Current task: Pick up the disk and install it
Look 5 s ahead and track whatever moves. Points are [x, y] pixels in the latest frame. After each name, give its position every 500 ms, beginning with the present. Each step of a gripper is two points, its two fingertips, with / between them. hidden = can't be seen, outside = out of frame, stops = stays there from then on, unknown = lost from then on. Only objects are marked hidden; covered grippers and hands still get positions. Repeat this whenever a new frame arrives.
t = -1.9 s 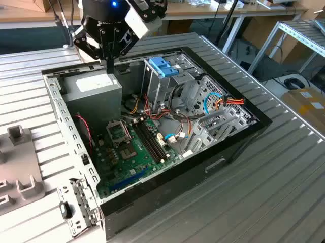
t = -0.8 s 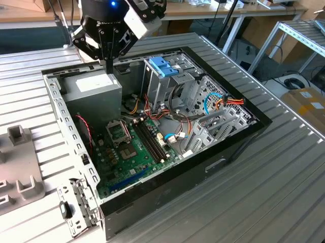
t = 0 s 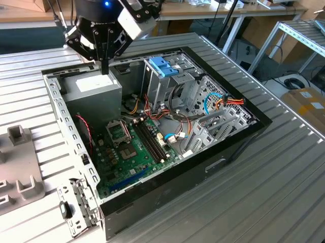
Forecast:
gripper: [105, 74]/[105, 74] [104, 74]/[104, 74] [104, 74]/[104, 74] [103, 75]/[103, 75] [102, 75]/[102, 75] [101, 75]/[101, 75] [100, 75]/[100, 75] [99, 75]/[98, 75] stops

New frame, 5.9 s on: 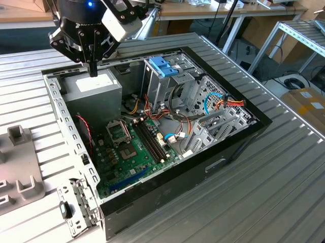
gripper: [94, 76]/[94, 76] [93, 77]/[92, 77] [91, 77]/[91, 77] [89, 77]/[89, 77] [88, 78]/[88, 78] [86, 78]/[86, 78] [84, 78]/[84, 78] [83, 79]/[83, 79] [82, 79]/[81, 79] [80, 79]/[80, 79] [79, 80]/[79, 80]

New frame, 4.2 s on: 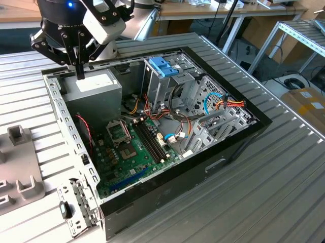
gripper: [81, 79]/[81, 79] [80, 79]/[80, 79] [78, 80]/[78, 80] [76, 80]/[76, 80] [75, 80]/[75, 80] [73, 81]/[73, 81] [72, 81]/[72, 81] [71, 81]/[71, 81] [69, 82]/[69, 82] [67, 82]/[67, 82] [66, 82]/[66, 82]

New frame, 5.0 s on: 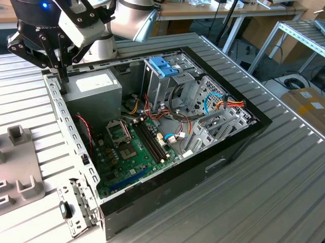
gripper: [66, 82]/[66, 82] [64, 83]/[64, 83] [62, 83]/[62, 83] [61, 83]/[61, 83] [60, 84]/[60, 84] [59, 84]/[58, 84] [57, 84]/[57, 84] [56, 84]/[56, 84] [54, 85]/[54, 85] [53, 85]/[53, 85] [51, 85]/[51, 85]

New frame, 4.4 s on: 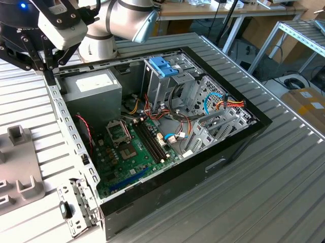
gripper: [53, 85]/[53, 85] [52, 85]/[51, 85] [50, 86]/[50, 86] [49, 86]/[49, 86] [48, 86]/[48, 86] [46, 86]/[46, 86] [45, 87]/[45, 87] [44, 87]/[44, 87] [42, 87]/[42, 87] stops

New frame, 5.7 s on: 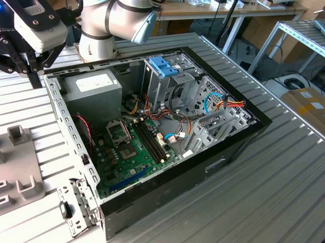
gripper: [39, 88]/[39, 88] [38, 88]/[38, 88] [37, 88]/[37, 88] [36, 88]/[36, 88] [35, 89]/[35, 89] [35, 89]/[35, 89] [33, 89]/[33, 89] [32, 89]/[32, 89] [32, 89]/[32, 89] [30, 90]/[30, 90] [28, 90]/[28, 90]

